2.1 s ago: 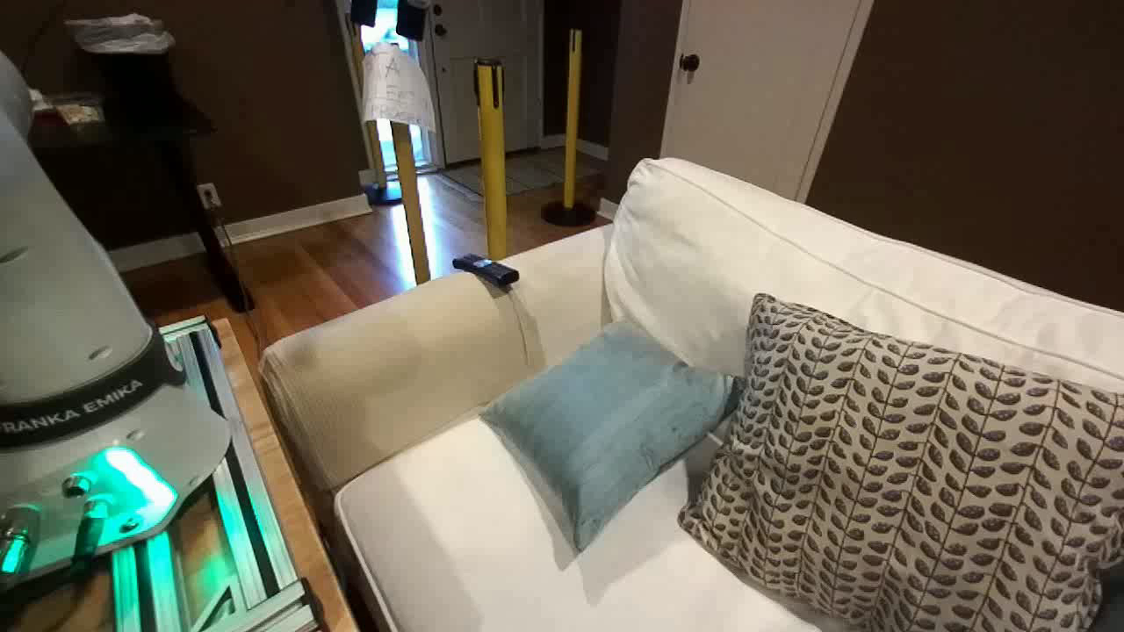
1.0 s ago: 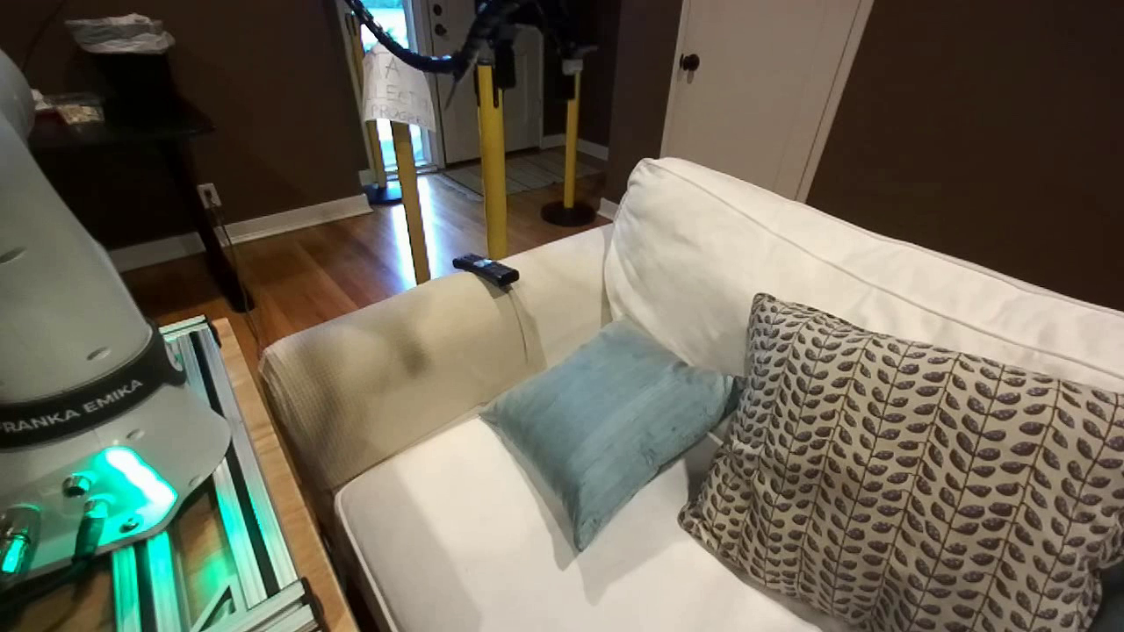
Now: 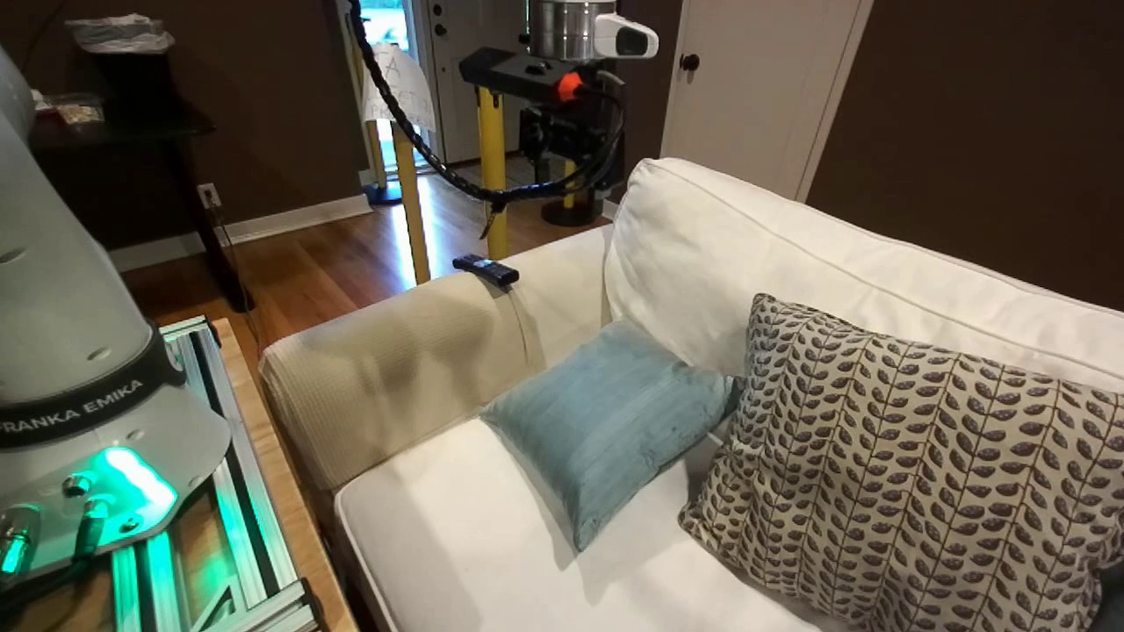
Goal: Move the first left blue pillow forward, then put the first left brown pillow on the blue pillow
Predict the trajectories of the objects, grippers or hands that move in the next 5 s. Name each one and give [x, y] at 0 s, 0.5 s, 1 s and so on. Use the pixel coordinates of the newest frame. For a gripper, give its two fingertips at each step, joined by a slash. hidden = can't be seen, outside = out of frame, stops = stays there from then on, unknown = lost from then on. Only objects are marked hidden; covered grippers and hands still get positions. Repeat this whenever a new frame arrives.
gripper: [595, 215]/[545, 196] [580, 267]/[535, 242] [596, 323]/[553, 298] [592, 372]/[552, 334] [576, 441]/[544, 386] [564, 484]/[557, 418] [567, 489]/[562, 422] [579, 539]/[591, 470] [584, 532]/[614, 474] [585, 521]/[624, 474] [591, 498]/[618, 471]

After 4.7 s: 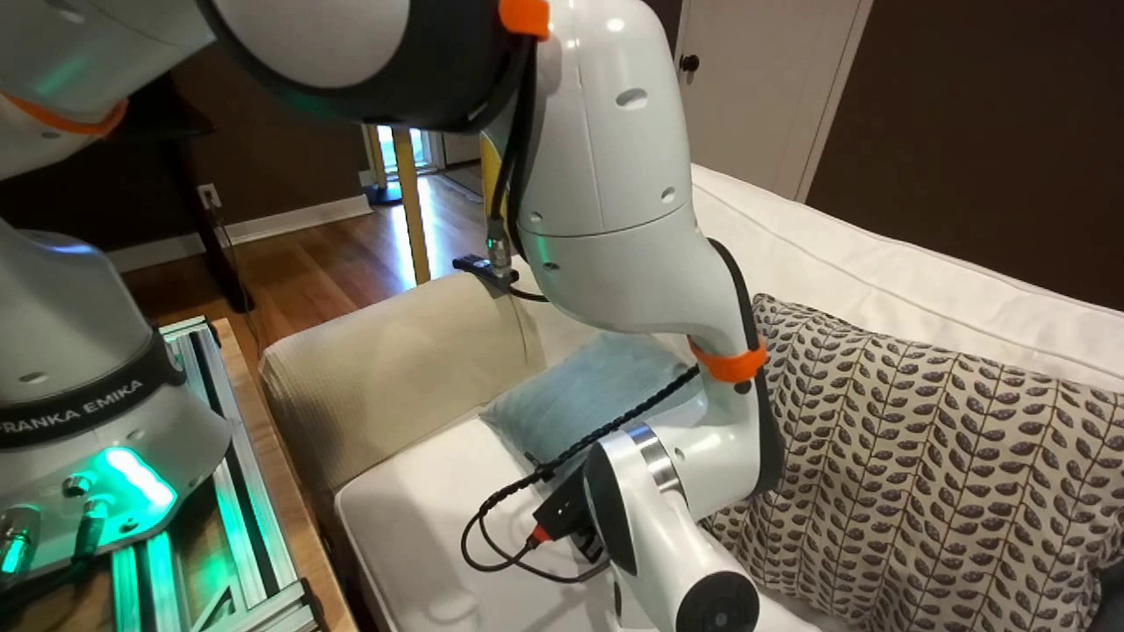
blue pillow: [608, 423] [605, 421] [597, 411] [582, 421] [569, 436] [565, 459] [568, 473] stops
gripper: [583, 514]/[621, 473] [589, 476]/[606, 460] [554, 438]/[558, 435] [528, 466]/[531, 462] [543, 517]/[545, 513] [559, 545]/[561, 540] [585, 569]/[587, 564] [619, 587]/[628, 560] [713, 542]/[718, 478] [794, 463]/[785, 400] [858, 400]/[839, 339]

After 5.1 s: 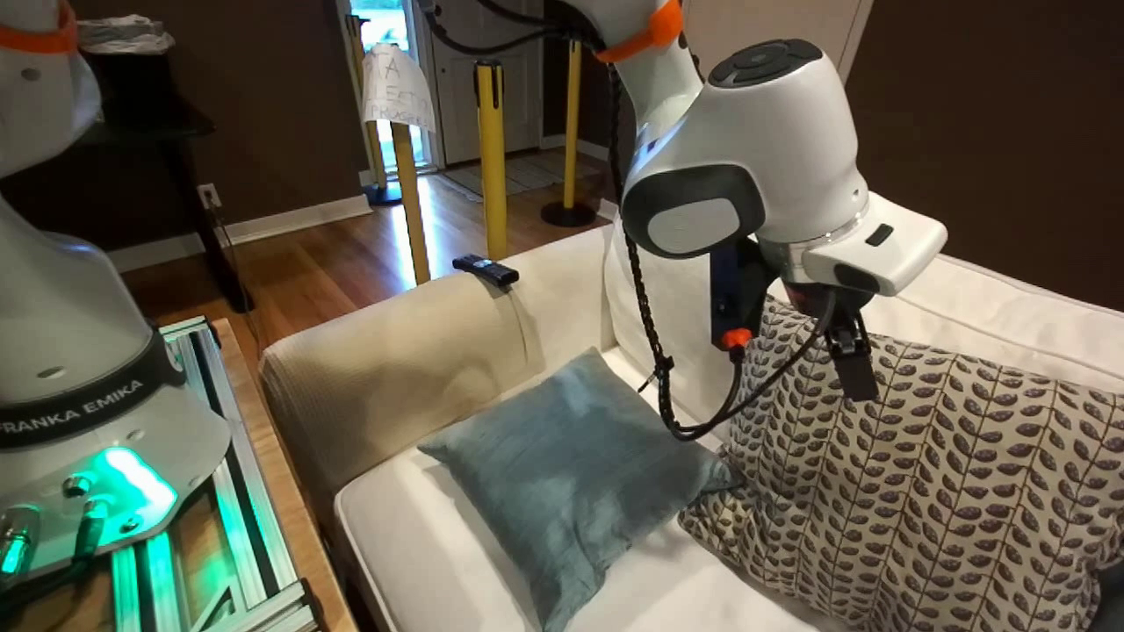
gripper: [864, 395]/[845, 333] [865, 393]/[849, 330] [937, 399]/[926, 332] [944, 389]/[934, 329] [941, 398]/[929, 344] [933, 414]/[923, 375] [918, 409]/[917, 398] [931, 395]/[930, 388] [933, 375]/[931, 366] [997, 274]/[992, 265] [969, 265]/[953, 232]

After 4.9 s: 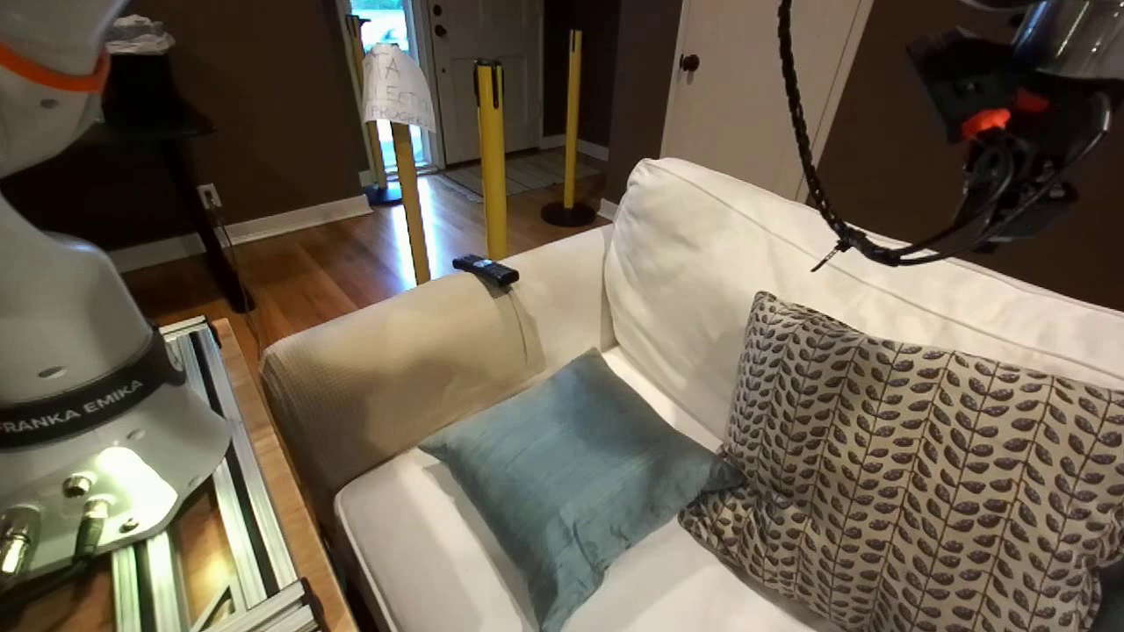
gripper: [985, 254]/[970, 224] [885, 323]/[873, 272] [829, 346]/[831, 302] [817, 359]/[825, 322] [806, 381]/[815, 351] [784, 368]/[786, 357] [757, 359]/[757, 354] [797, 332]/[797, 326] [907, 272]/[906, 266] [983, 312]/[968, 286] [1044, 398]/[1000, 352]

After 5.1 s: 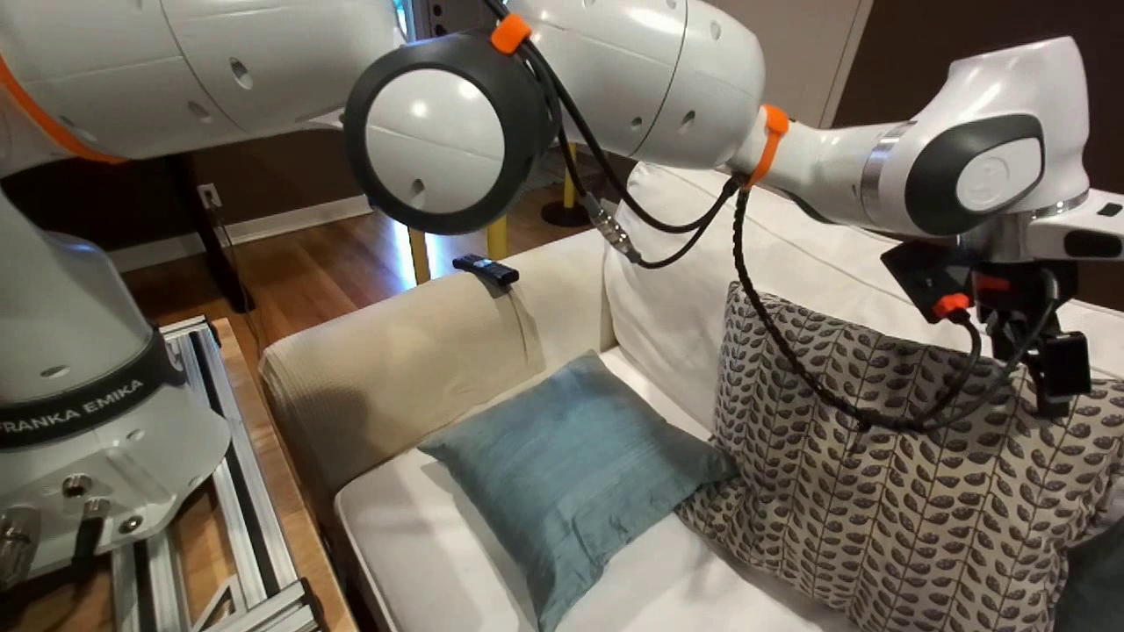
brown leaf-patterned pillow: [903, 478] [900, 481] [896, 483] [890, 476] [904, 454] [923, 411] [932, 360] [908, 302] [862, 287] [812, 294] [762, 300]
gripper: [1056, 415]/[1010, 367] [1079, 448]/[1031, 398] [1032, 449]/[1013, 422] [996, 417]/[993, 405] [993, 345]/[994, 333] [990, 271]/[992, 259] [1002, 211]/[1002, 198] [990, 145]/[986, 133] [951, 93]/[943, 84] [893, 98]/[881, 92] [834, 115]/[821, 113]

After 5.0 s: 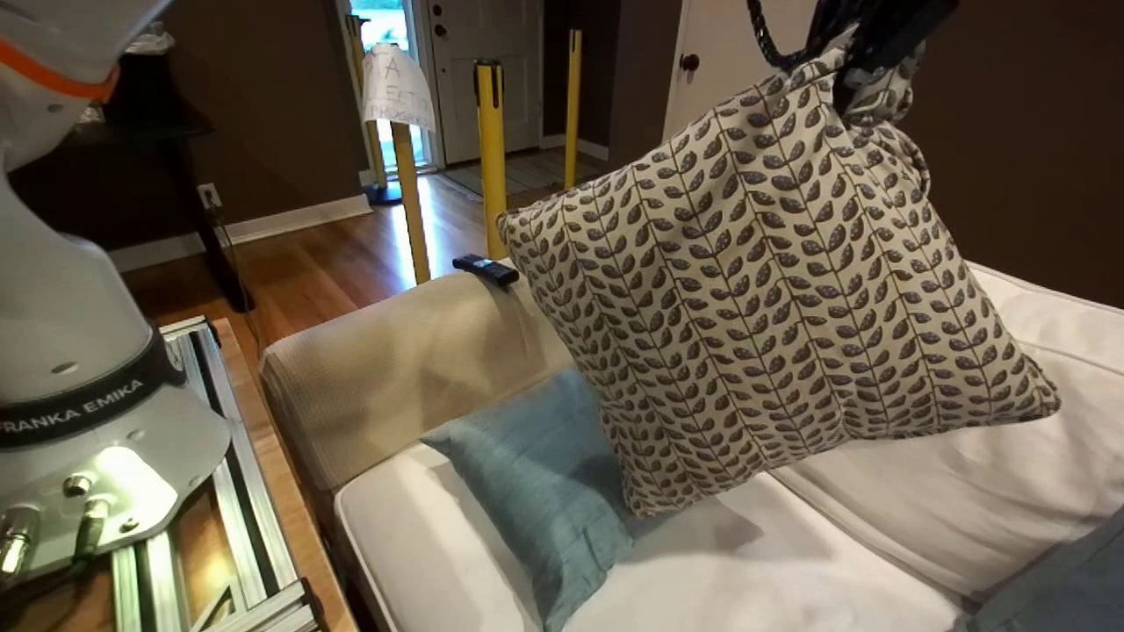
brown leaf-patterned pillow: [762, 300] [777, 310] [736, 295] [719, 299] [649, 317] [596, 380] [576, 389] [562, 380] [548, 371] [539, 366] [539, 367]
gripper: [834, 115]/[821, 113] [845, 101]/[826, 103] [840, 81]/[817, 83] [828, 71]/[805, 73] [769, 112]/[749, 108] [699, 196]/[683, 188] [643, 204]/[631, 195] [615, 197]/[606, 188] [607, 200]/[584, 173] [629, 187]/[591, 141] [666, 174]/[625, 127]

